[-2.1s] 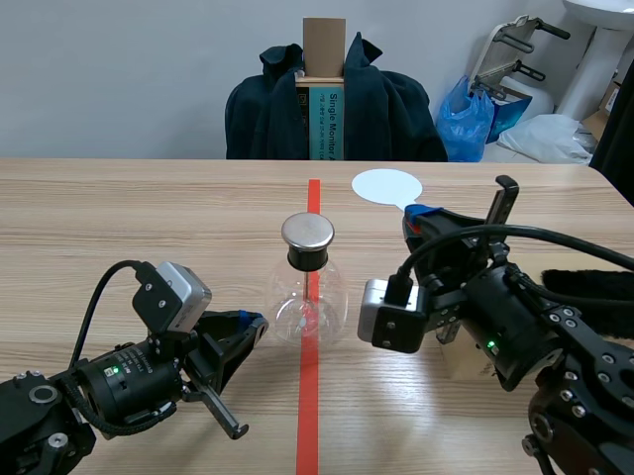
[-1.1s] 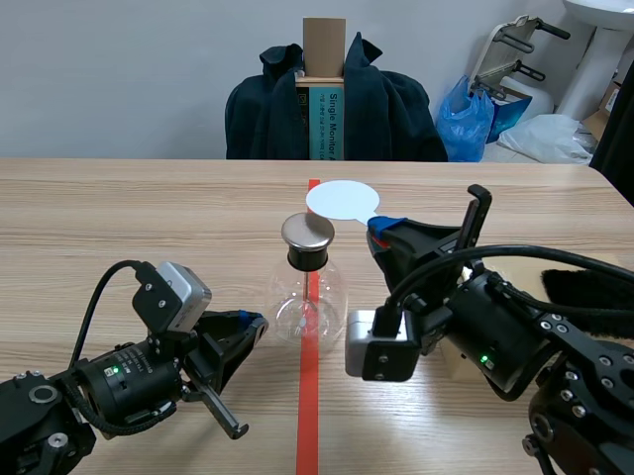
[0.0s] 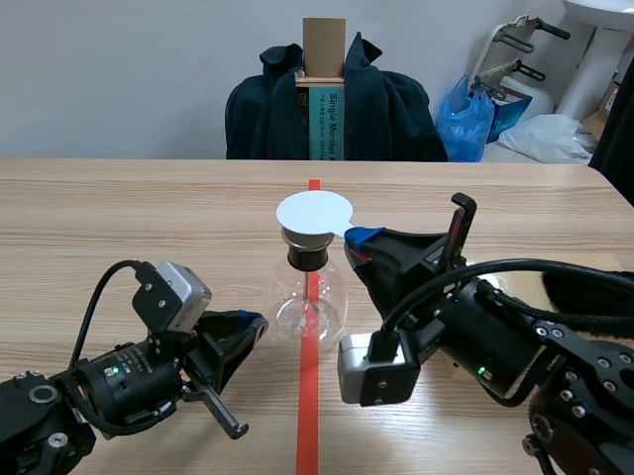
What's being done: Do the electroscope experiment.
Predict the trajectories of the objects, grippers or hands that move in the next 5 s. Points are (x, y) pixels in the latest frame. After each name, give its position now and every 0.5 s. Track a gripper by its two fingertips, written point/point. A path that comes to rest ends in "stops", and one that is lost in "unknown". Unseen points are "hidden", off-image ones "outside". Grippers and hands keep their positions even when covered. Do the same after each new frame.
silver round paddle with red-taped handle: (327, 223) (328, 223) (328, 223) (328, 223) (328, 223) (328, 223) (338, 219) (382, 200) (399, 197) (366, 209) (332, 221)
robot's right gripper: (350, 241)/(350, 240) (350, 240)/(351, 239) (350, 240)/(351, 239) (350, 240)/(351, 239) (350, 240)/(351, 239) (350, 240)/(351, 239) (354, 238)/(355, 237) (404, 216)/(404, 215) (420, 212)/(420, 211) (381, 225)/(381, 224) (354, 239)/(355, 237)

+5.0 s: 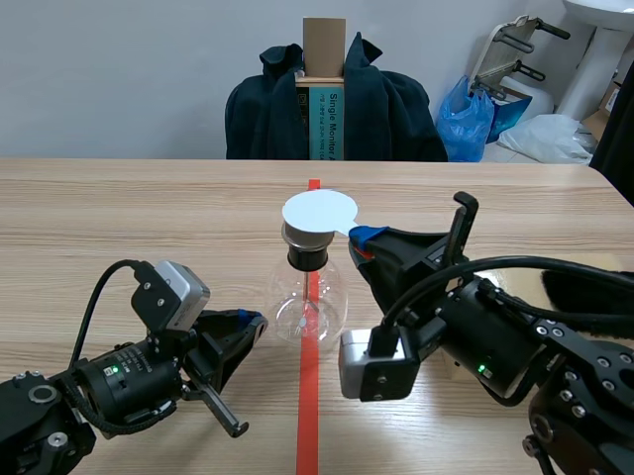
silver round paddle with red-taped handle: (332, 221) (358, 209) (403, 196) (375, 207) (346, 217) (332, 222) (377, 204) (405, 183) (507, 39) (542, 86) (556, 188)
robot's left gripper: (259, 321)/(259, 321) (259, 321)/(259, 321) (259, 321)/(259, 321) (259, 321)/(259, 321) (259, 321)/(259, 321) (259, 321)/(259, 321) (259, 321)/(259, 321) (249, 327)/(249, 327) (185, 313)/(210, 340) (98, 269)/(175, 357) (95, 197)/(190, 312)
robot's right gripper: (354, 239)/(355, 237) (375, 227)/(375, 226) (417, 213)/(417, 212) (398, 218)/(399, 217) (353, 239)/(353, 238) (348, 243)/(348, 242) (394, 220)/(394, 219) (417, 211)/(418, 210) (509, 73)/(510, 72) (577, 14)/(579, 12) (574, 235)/(576, 234)

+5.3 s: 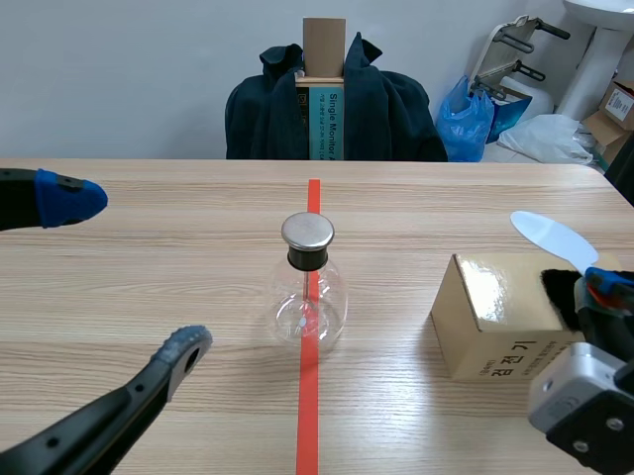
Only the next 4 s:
silver round paddle with red-taped handle: (564, 249) (544, 282) (530, 303) (525, 304) stops
robot's left gripper: (95, 206)/(189, 319) (88, 200)/(184, 309) (92, 208)/(185, 324) (94, 213)/(184, 333) (93, 209)/(185, 328) stops
robot's right gripper: (593, 278)/(595, 277) (562, 327)/(563, 326) (545, 318)/(553, 309) (528, 345)/(585, 276) (610, 426)/outside outside (573, 126)/outside (512, 84)/outside (495, 112)/(584, 23)

